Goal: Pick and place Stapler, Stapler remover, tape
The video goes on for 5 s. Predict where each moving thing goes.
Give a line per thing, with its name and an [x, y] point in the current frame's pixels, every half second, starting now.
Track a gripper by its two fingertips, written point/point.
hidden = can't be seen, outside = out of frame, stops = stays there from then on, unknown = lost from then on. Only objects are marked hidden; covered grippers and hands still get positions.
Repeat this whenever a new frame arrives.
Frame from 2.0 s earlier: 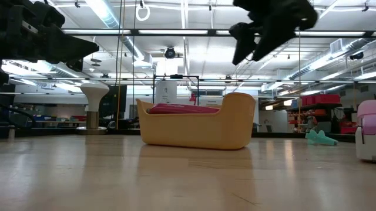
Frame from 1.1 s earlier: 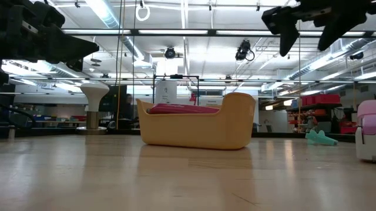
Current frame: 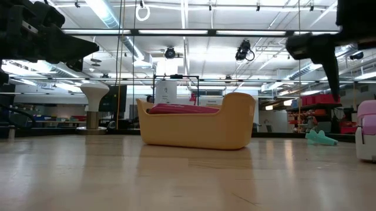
pink and white stapler: [371, 131] [371, 131] [364, 124] [340, 104] [296, 70] [226, 34] [205, 56] [212, 74] [216, 83] [216, 93] [213, 102]
robot's right gripper: outside/[336, 101] outside/[345, 130] outside/[355, 131] outside/[360, 130] [307, 67]/[289, 70] [230, 28]/[225, 34] [205, 62]/[205, 67] [216, 74]/[216, 78] [222, 89]/[223, 92] [220, 87]/[221, 92] [214, 67]/[214, 79]

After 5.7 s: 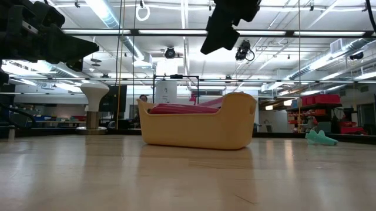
robot's right gripper: [212, 37]/[207, 54] [217, 66]/[211, 76] [225, 91]/[224, 91] [239, 116]/[239, 116] [236, 118]/[236, 118] [243, 121]/[243, 121] [246, 102]/[246, 102] [238, 79]/[238, 79] [260, 109]/[260, 109] [270, 100]/[270, 100] [298, 96]/[296, 97]

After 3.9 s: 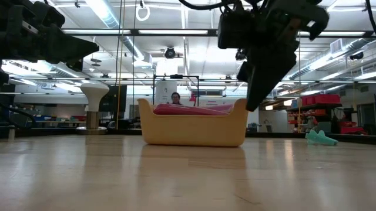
green tape roll: hidden hidden hidden hidden hidden hidden hidden hidden hidden [341, 70] [237, 47]
robot's right gripper: [252, 110]/[252, 110] [264, 101]/[264, 101] [289, 97]/[287, 98] [355, 93]/[340, 97] outside outside outside outside outside [326, 90]/[314, 92] [231, 64]/[232, 66]

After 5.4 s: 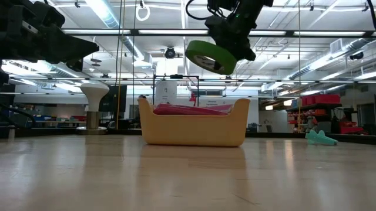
green tape roll: [211, 57] [204, 41] [196, 52] [193, 96] hidden hidden hidden hidden hidden hidden hidden
robot's right gripper: [217, 69]/[221, 72] [206, 51]/[209, 54] [200, 55]/[202, 58] [199, 102]/[202, 102] [204, 109]/[209, 110] [200, 98]/[208, 101] [226, 81]/[233, 85] [278, 99]/[286, 101] [313, 114]/[322, 112] [312, 124]/[327, 120] [311, 139]/[328, 134]

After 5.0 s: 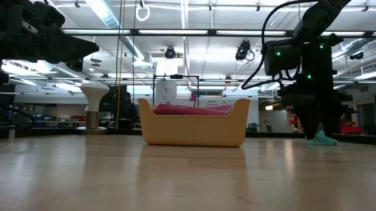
teal staple remover: [321, 138] [320, 138] [319, 138] [315, 136] [291, 122] [253, 92] [228, 70] [212, 63] [211, 77] [210, 91] hidden
robot's right gripper: [311, 139]/[328, 134] [309, 141]/[324, 137] [306, 140]/[317, 138] [308, 140]/[315, 139] [280, 121]/[287, 121] [246, 88]/[251, 90] [213, 54]/[217, 57] [209, 51]/[212, 53] [206, 50]/[210, 52] [206, 86]/[209, 86] [204, 109]/[207, 108]

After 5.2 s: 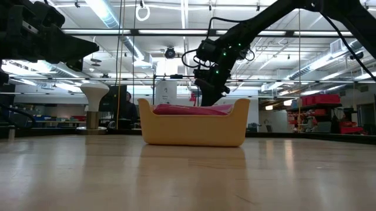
robot's right gripper: [203, 108]/[206, 108] [201, 108]/[207, 108] [207, 85]/[213, 86] [221, 72]/[224, 75] [263, 77]/[261, 82] [303, 71]/[295, 79] [340, 67]/[326, 78] outside/[361, 79] outside outside outside

